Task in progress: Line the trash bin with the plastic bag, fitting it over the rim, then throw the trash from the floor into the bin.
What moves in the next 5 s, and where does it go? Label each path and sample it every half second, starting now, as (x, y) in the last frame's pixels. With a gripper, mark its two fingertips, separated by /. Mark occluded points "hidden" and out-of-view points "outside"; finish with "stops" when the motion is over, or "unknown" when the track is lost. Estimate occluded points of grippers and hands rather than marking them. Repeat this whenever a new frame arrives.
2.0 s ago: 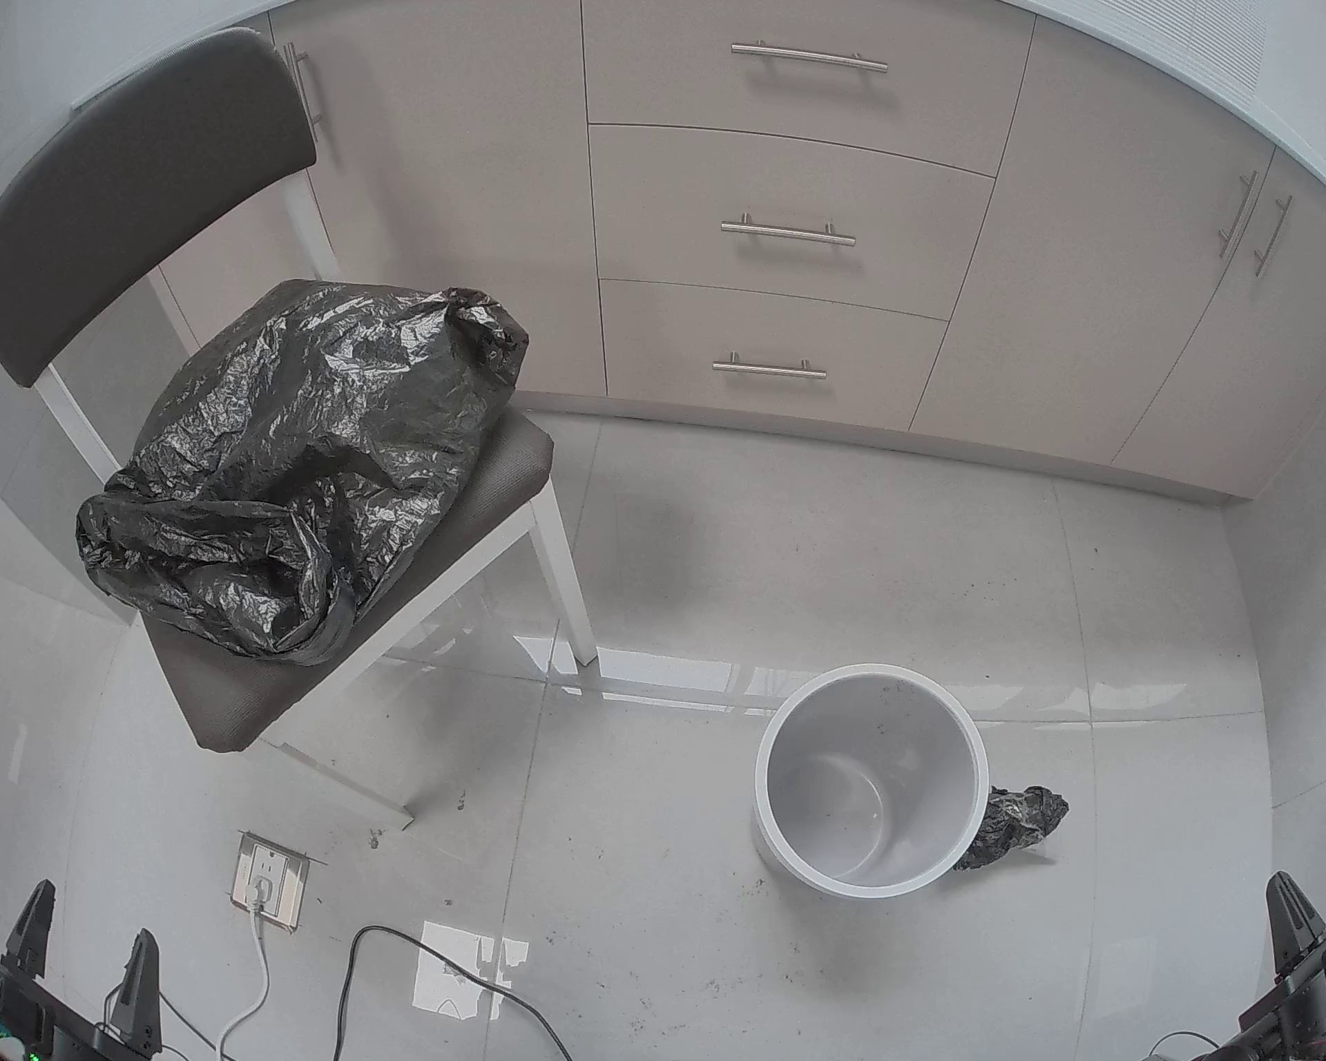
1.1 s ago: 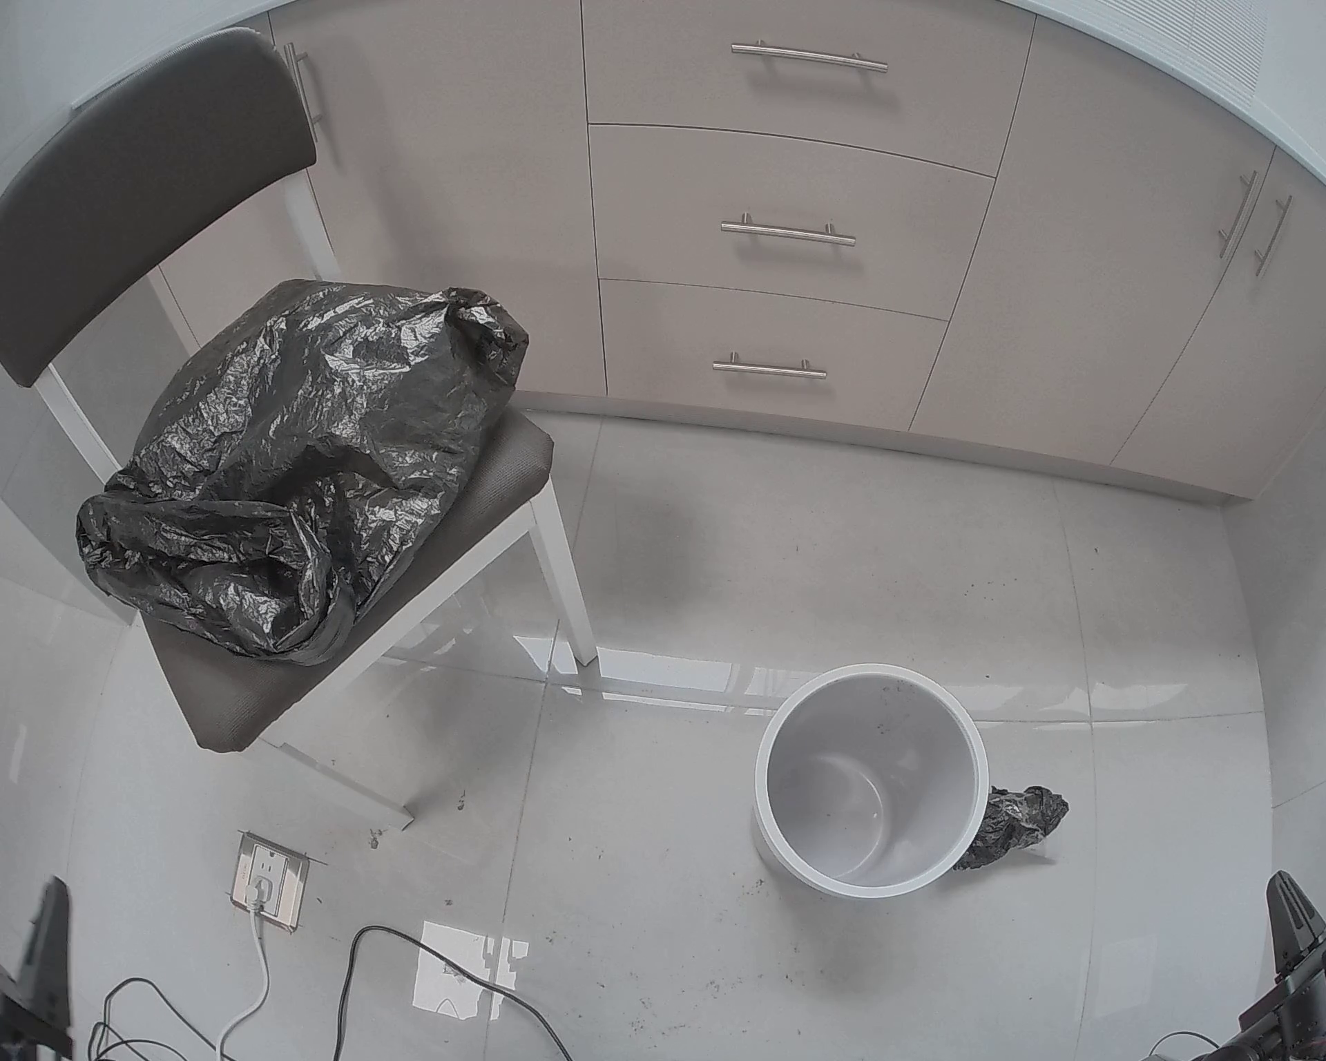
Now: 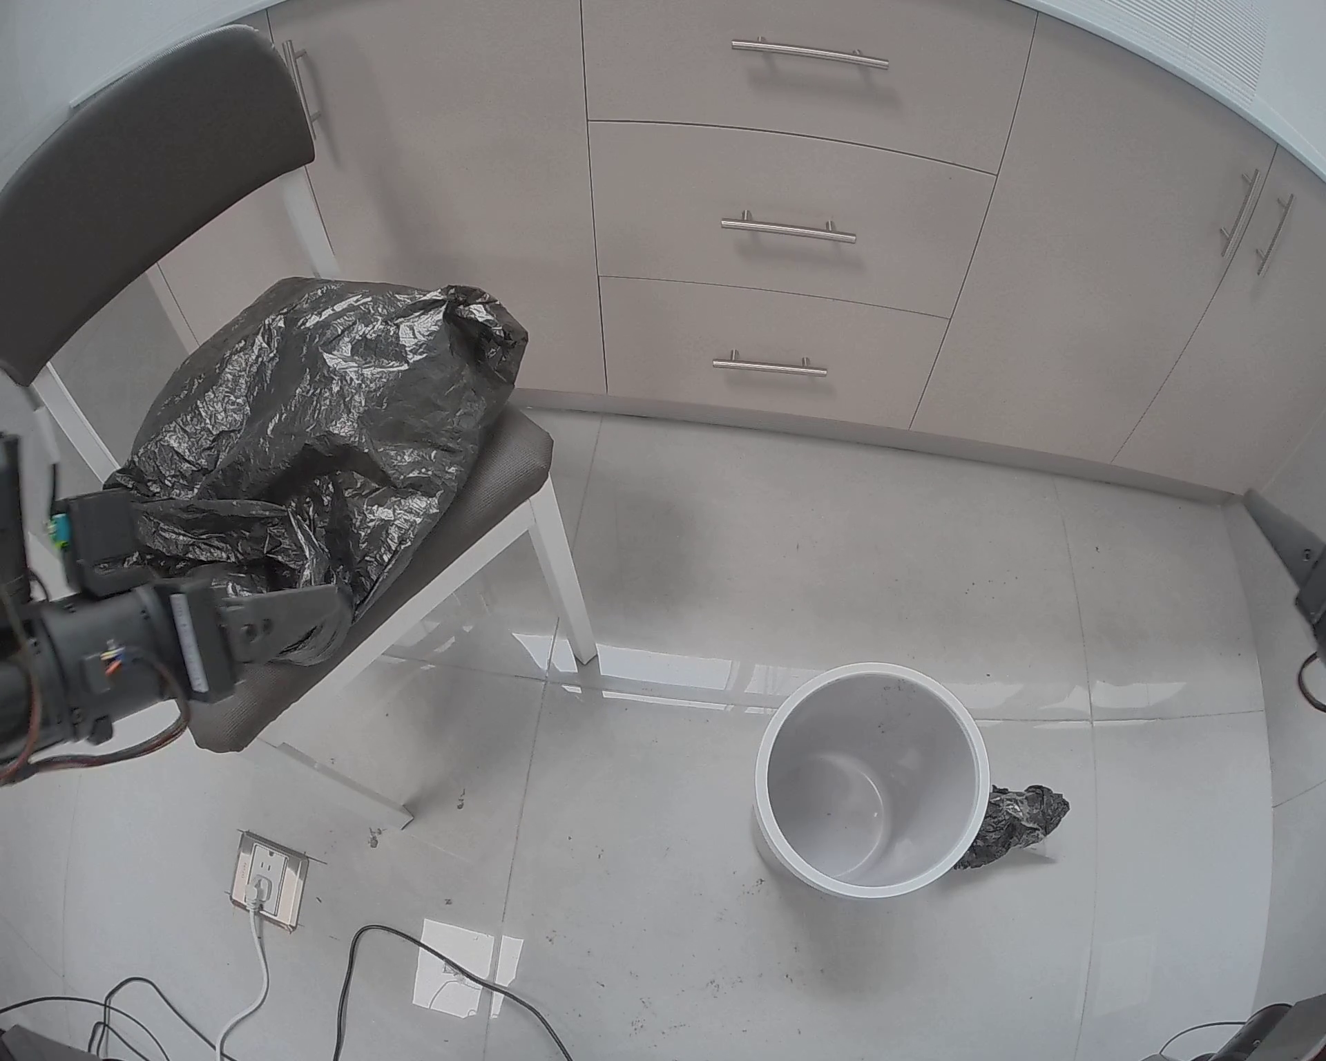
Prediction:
black plastic bag: (307, 468) (307, 468) (307, 468) (307, 468) (307, 468) (307, 468) (307, 468) (311, 464) (315, 456) (312, 435) (366, 408)
robot's left gripper: (230, 599)/(332, 599) (314, 558)/(423, 558) (253, 558)/(365, 577) (224, 488)/(317, 583) (205, 461)/(262, 586) (234, 458)/(286, 578) (272, 485)/(321, 603) (306, 536)/(316, 561) (321, 546)/(324, 551) (327, 444)/(332, 443) (351, 316)/(354, 308)
robot's right gripper: (1247, 494)/(1248, 496) (1142, 575)/(1144, 577) (1134, 585)/(1136, 587) (1132, 585)/(1134, 588) (1135, 583)/(1137, 585) (1132, 589)/(1134, 591) (1130, 592)/(1132, 595) (1125, 598)/(1127, 601) (1125, 598)/(1127, 601) (1126, 597)/(1128, 599) (1118, 608)/(1120, 610)

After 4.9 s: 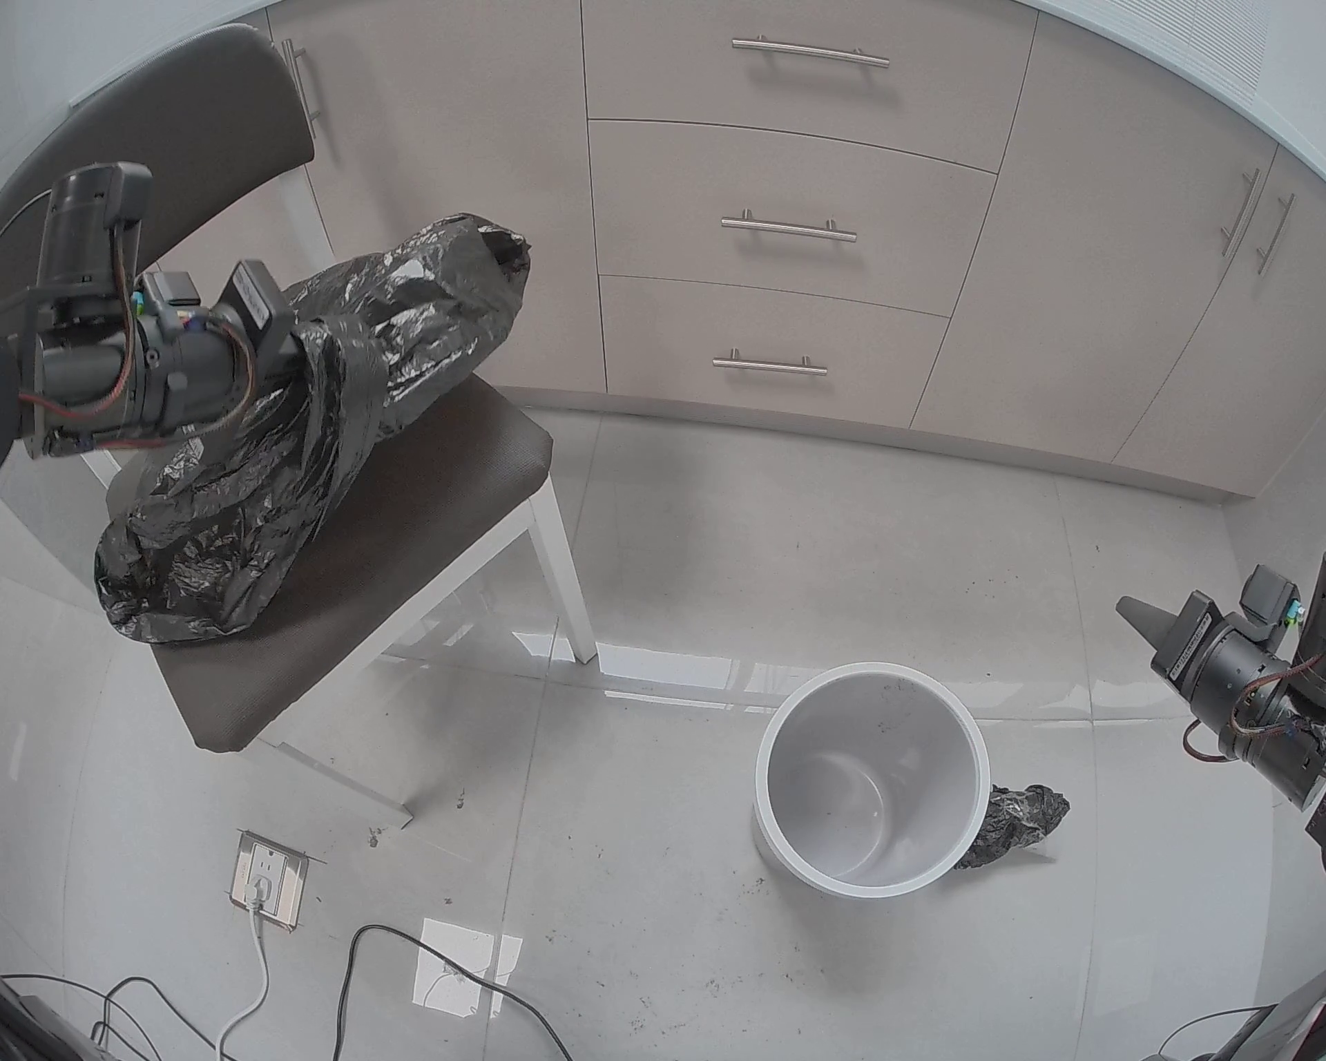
black plastic bag: (302, 423) (542, 367) (738, 383) (758, 332) (767, 360) (775, 388) (831, 483) (890, 624) (922, 707) (934, 750) (914, 800)
robot's left gripper: (332, 360)/(336, 354) (484, 132)/(485, 120) (674, 98)/(675, 84) (694, 142)/(696, 128) (694, 175)/(695, 161) (697, 197)/(698, 183) (738, 366)/(741, 354) (786, 544)/(791, 534) (809, 674)/(815, 666) (841, 720)/(847, 712) (809, 775)/(815, 769)
robot's right gripper: (1122, 603)/(1124, 605) (1076, 639)/(1079, 640) (890, 670)/(977, 665) (735, 905)/(850, 821) (670, 745)/(823, 683) (757, 653)/(805, 640) (928, 595)/(934, 594) (1040, 767)/(1044, 766) (1043, 878)/(1046, 876) (1051, 937)/(1053, 935) (1051, 963)/(1052, 961)

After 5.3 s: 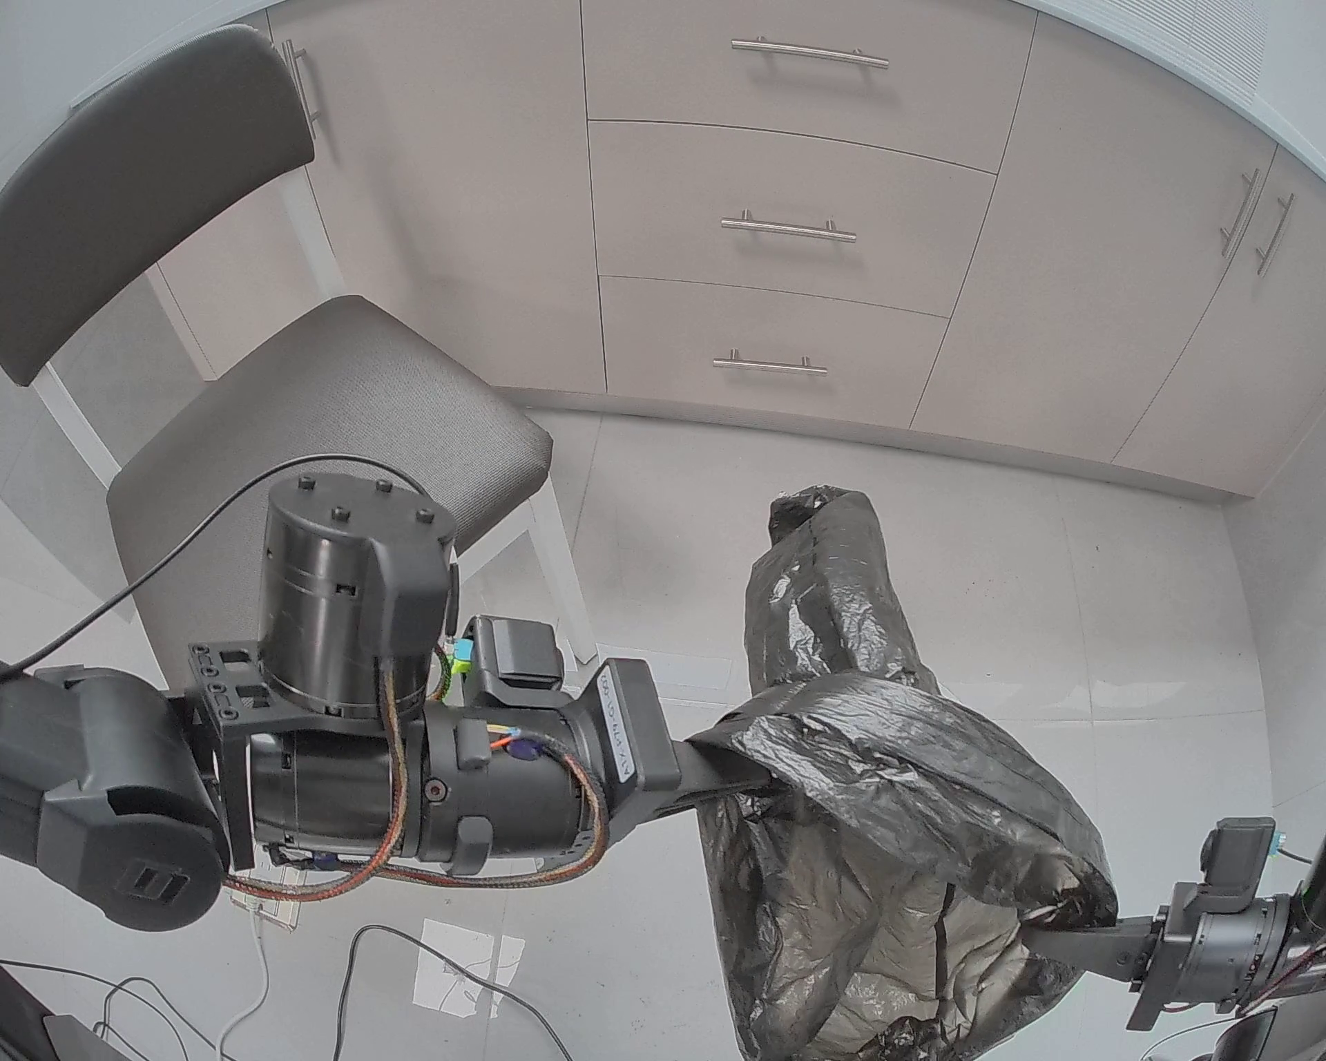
black plastic bag: (881, 819) (866, 796) (851, 774) (839, 759) (838, 775) (836, 780) stops
robot's left gripper: (757, 782)/(763, 777) (755, 728)/(760, 726) (759, 783)/(764, 782) (768, 796)/(773, 794) (773, 854)/(778, 854) (779, 860)/(783, 860) (772, 878)/(776, 878) (774, 882)/(779, 883) stops
robot's right gripper: (1029, 932)/(1031, 930) (980, 792)/(983, 791) (982, 765)/(985, 765) (1004, 768)/(1007, 768) (1023, 833)/(1026, 832) (1021, 842)/(1024, 842) (985, 825)/(1054, 826) (946, 774)/(1027, 766) (862, 497)/(961, 515) (719, 538)/(831, 537) (713, 598)/(820, 592)

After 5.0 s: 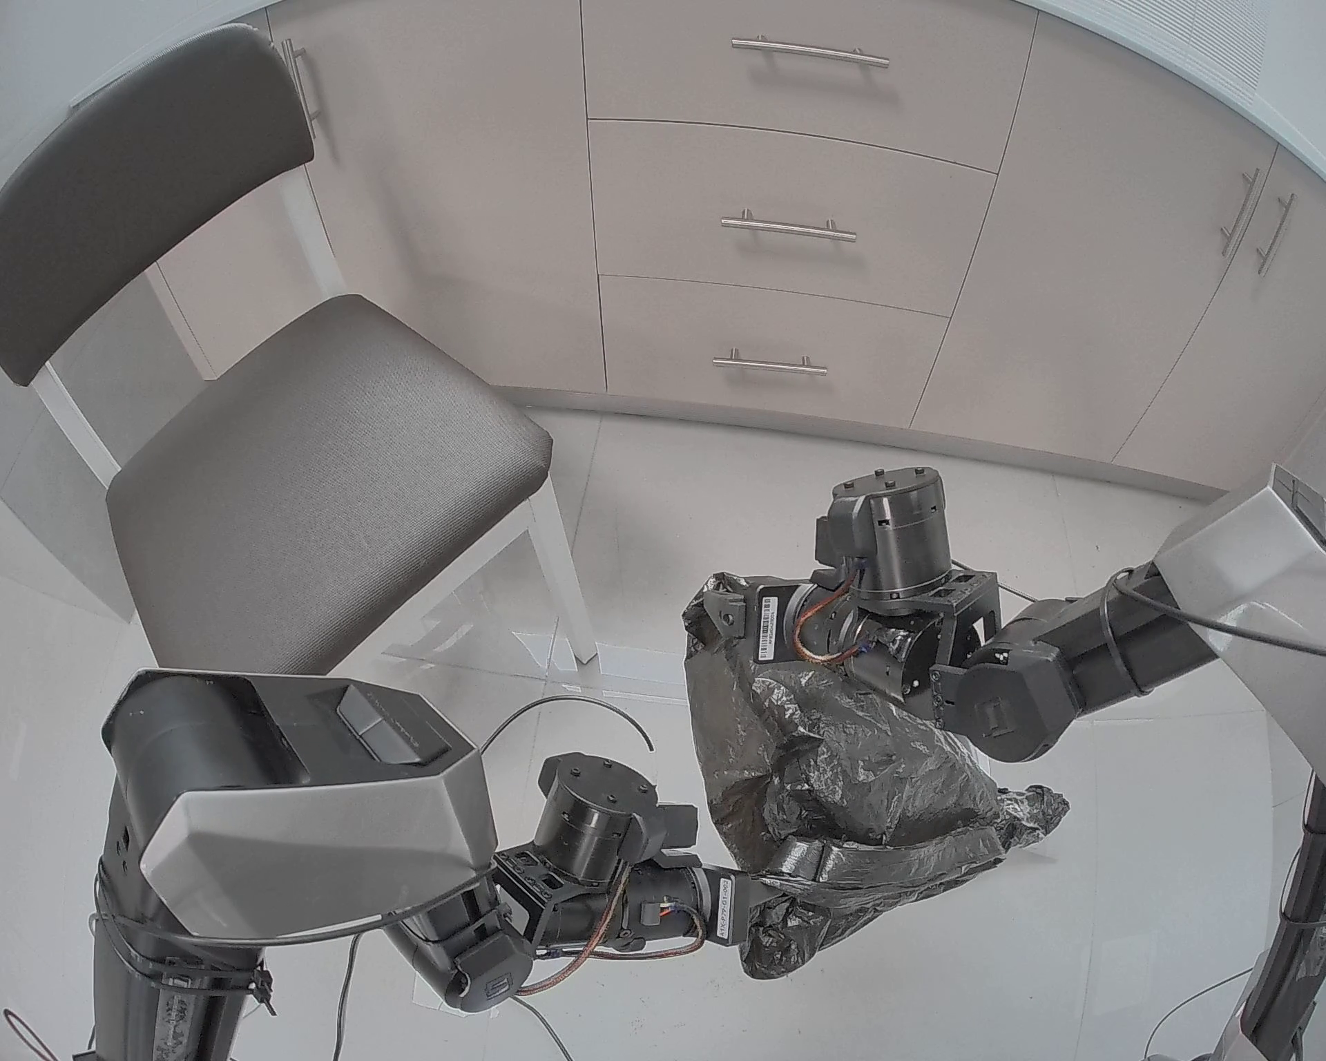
black plastic bag: (833, 785) (838, 793) (843, 801) (852, 819) (855, 834) (857, 837) (857, 832) (855, 827) (851, 814) (838, 795) (833, 787)
robot's left gripper: (776, 888)/(780, 889) (775, 887)/(779, 888) (776, 884)/(780, 885) (774, 885)/(778, 886) (773, 888)/(777, 889) (773, 888)/(778, 889) (771, 875)/(775, 875) (758, 842)/(762, 841) (765, 760)/(770, 759) (758, 683)/(763, 682) (755, 673)/(760, 671)
robot's right gripper: (713, 598)/(820, 592) (729, 620)/(830, 613) (803, 654)/(807, 654) (868, 745)/(872, 745) (870, 776)/(873, 776) (860, 772)/(881, 773) (858, 736)/(938, 748) (912, 773)/(997, 773) (920, 798)/(1011, 788) (902, 825)/(992, 809) (881, 791)/(973, 775)

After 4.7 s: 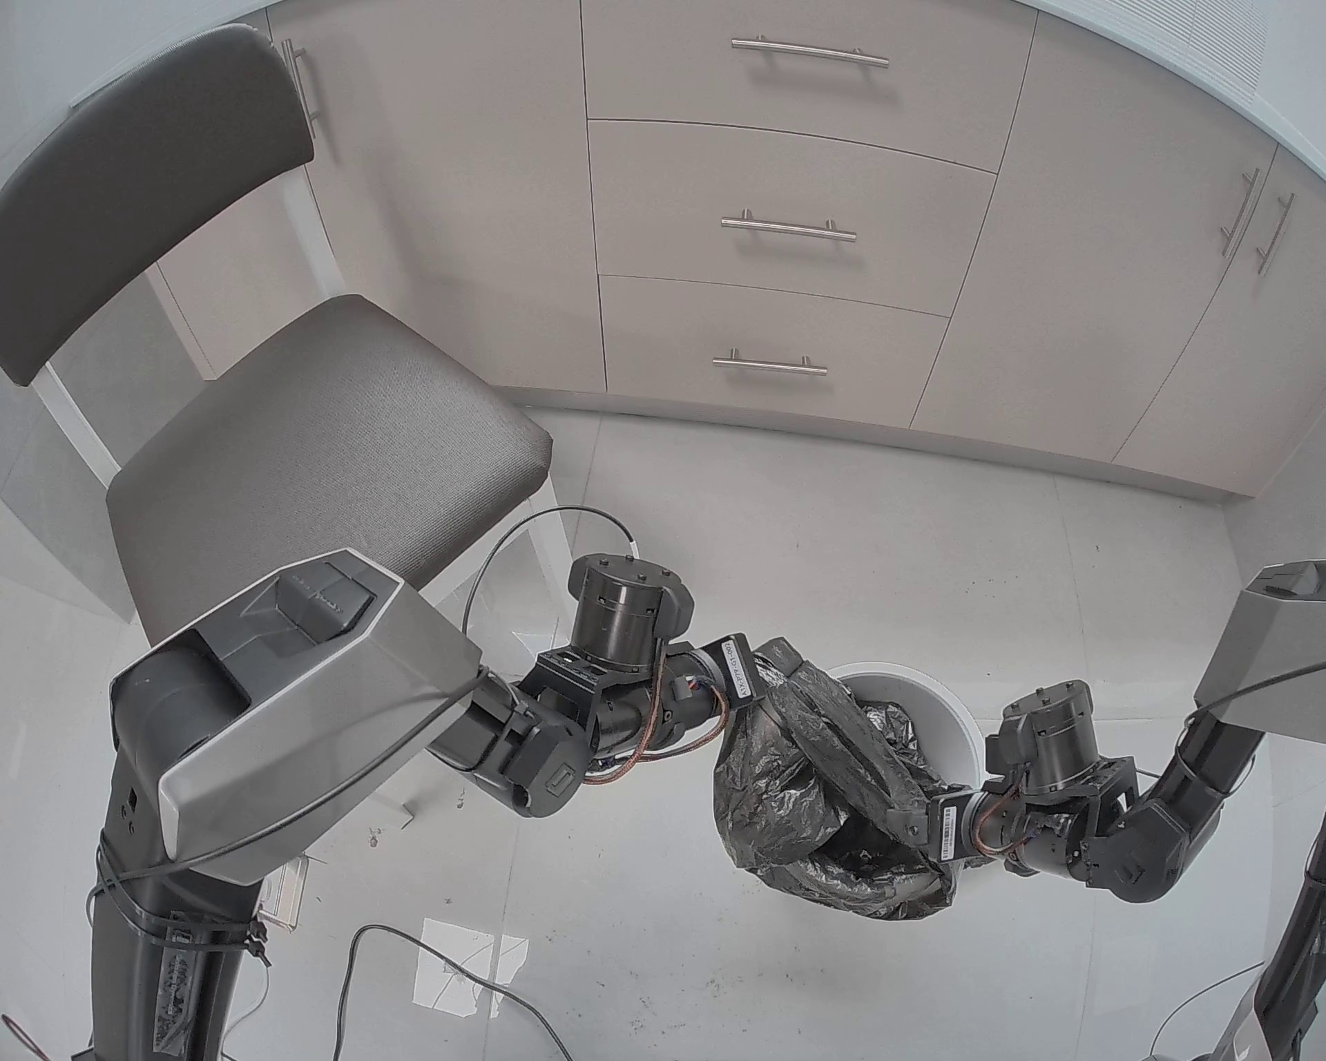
black plastic bag: (833, 787) (833, 787) (834, 785) (839, 783) (850, 784) (861, 785) (868, 789) (870, 789) (871, 783) (871, 775) (874, 767)
robot's left gripper: (753, 674)/(758, 673) (762, 676)/(767, 674) (764, 672)/(769, 670) (765, 666)/(770, 664) (796, 685)/(801, 684) (826, 704)/(831, 703) (821, 720)/(826, 720) (817, 724)/(822, 724) (756, 719)/(831, 717) (718, 697)/(814, 696) (681, 684)/(774, 679)
robot's right gripper: (895, 814)/(986, 798) (877, 795)/(969, 779) (867, 808)/(960, 787) (904, 757)/(997, 745) (942, 745)/(1032, 735) (973, 704)/(1062, 701) (991, 702)/(1078, 700) (976, 683)/(1062, 683) (968, 668)/(1054, 671) (954, 660)/(1041, 662) (958, 646)/(1044, 652)

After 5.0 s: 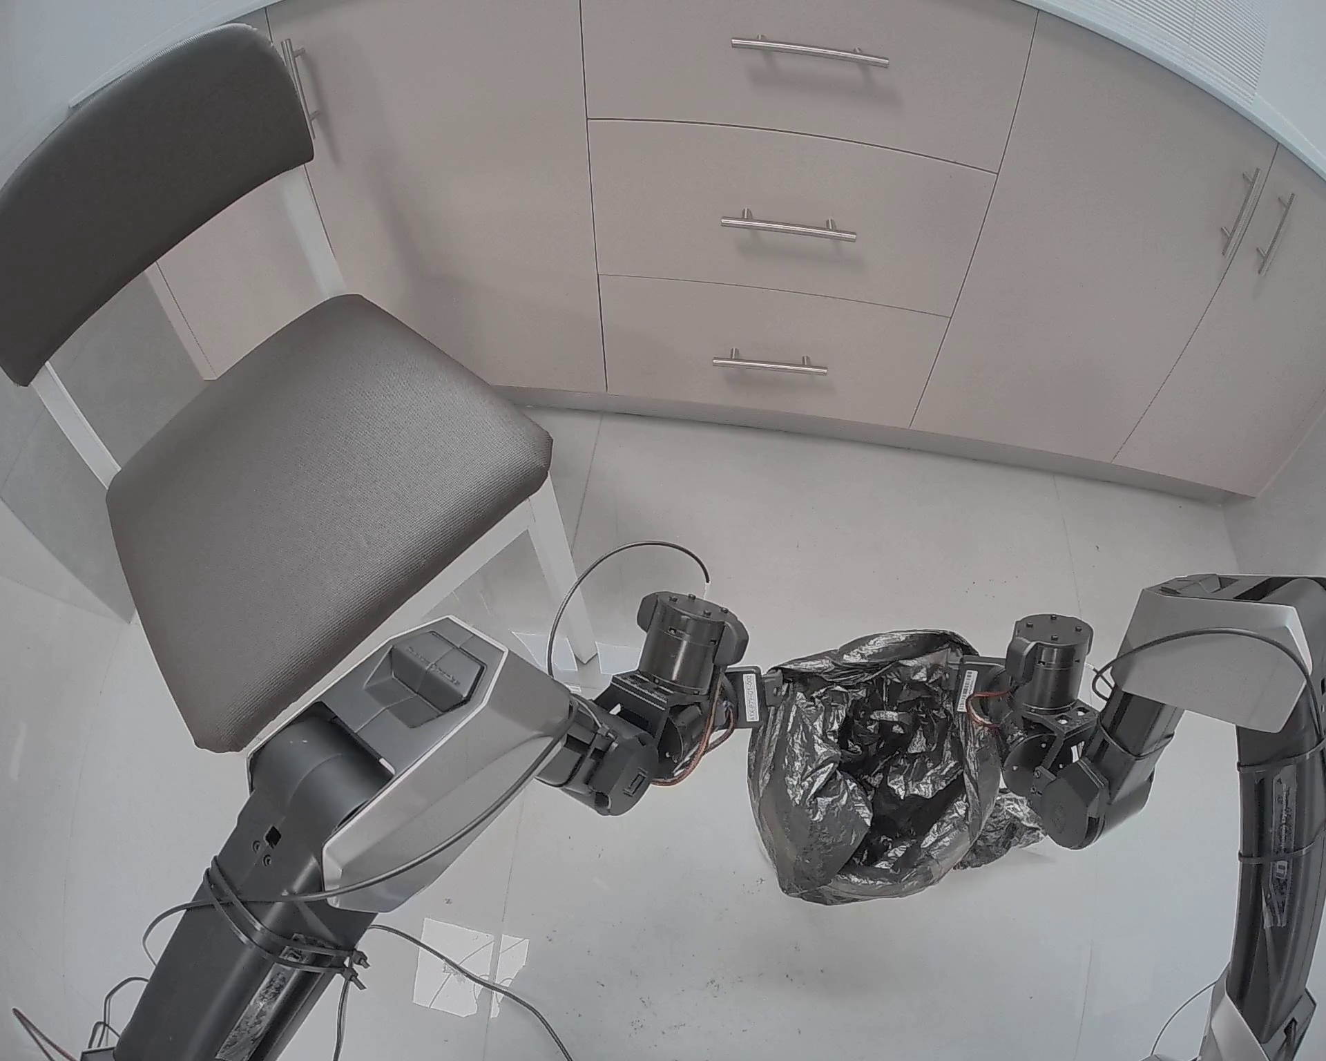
black plastic bag: (874, 767) (876, 762) (879, 767) (871, 795) (862, 815) (859, 823) (856, 831) (852, 833) stops
white trash bin: (872, 773) (874, 769) (876, 772) (868, 795) (860, 812) (856, 820) (852, 827) stops
robot's left gripper: (681, 684)/(774, 679) (680, 696)/(772, 692) (683, 708)/(775, 705) (689, 718)/(782, 716) stops
robot's right gripper: (958, 646)/(1044, 652) (958, 640)/(1042, 648) (957, 653)/(1038, 659) (964, 690)/(1044, 693) (953, 749)/(1033, 742) (944, 722)/(1028, 709) (912, 714)/(996, 703) (925, 720)/(1005, 713) (950, 711)/(1029, 706) (888, 699)/(975, 688) (878, 726)/(965, 712)

